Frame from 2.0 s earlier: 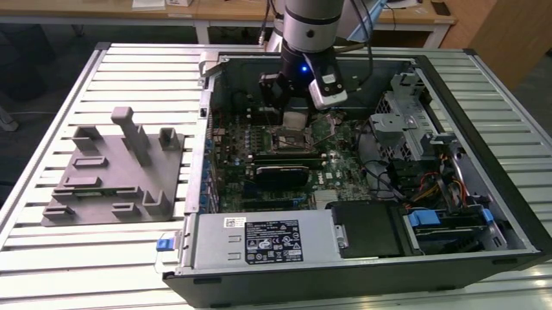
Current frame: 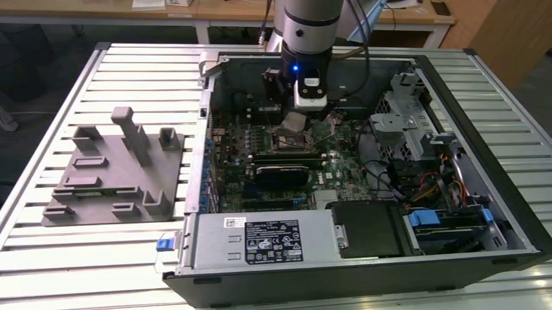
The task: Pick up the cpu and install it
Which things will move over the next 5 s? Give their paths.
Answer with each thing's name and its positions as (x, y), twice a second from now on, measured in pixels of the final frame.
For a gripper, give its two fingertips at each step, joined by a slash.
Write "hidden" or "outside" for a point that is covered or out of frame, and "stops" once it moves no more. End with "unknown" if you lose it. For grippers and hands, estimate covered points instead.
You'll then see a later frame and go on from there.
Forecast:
gripper: (305, 132)/(285, 124) (305, 133)/(286, 123) (305, 134)/(287, 123) (304, 135)/(288, 123) (304, 136)/(289, 123) (303, 137)/(290, 123) (303, 138)/(291, 124) (302, 139)/(292, 124) stops

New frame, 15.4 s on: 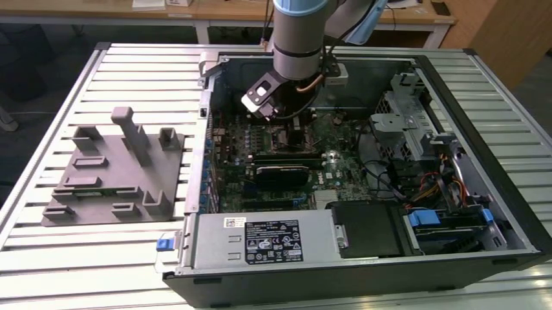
gripper: (291, 151)/(289, 136) (291, 151)/(289, 136) (291, 151)/(289, 136) (291, 152)/(289, 134) (291, 151)/(289, 134) (292, 148)/(289, 130) (292, 145)/(290, 127) (293, 142)/(290, 124) (293, 142)/(290, 124) (293, 140)/(290, 126) (292, 137)/(291, 130)

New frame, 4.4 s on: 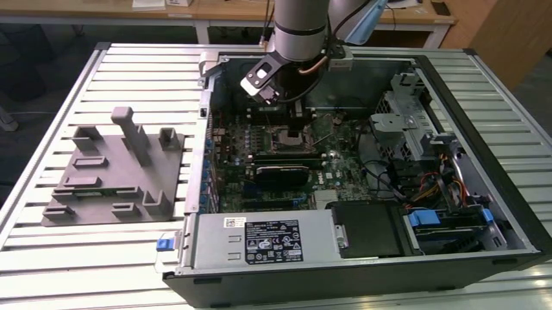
gripper: (293, 141)/(290, 125) (292, 138)/(291, 129) (291, 134)/(291, 133) (291, 134)/(291, 133) (292, 133)/(292, 133) (292, 131)/(292, 131) (292, 128)/(292, 128) (292, 128)/(292, 128) (292, 128)/(292, 128) (294, 128)/(294, 128) (298, 128)/(297, 128)

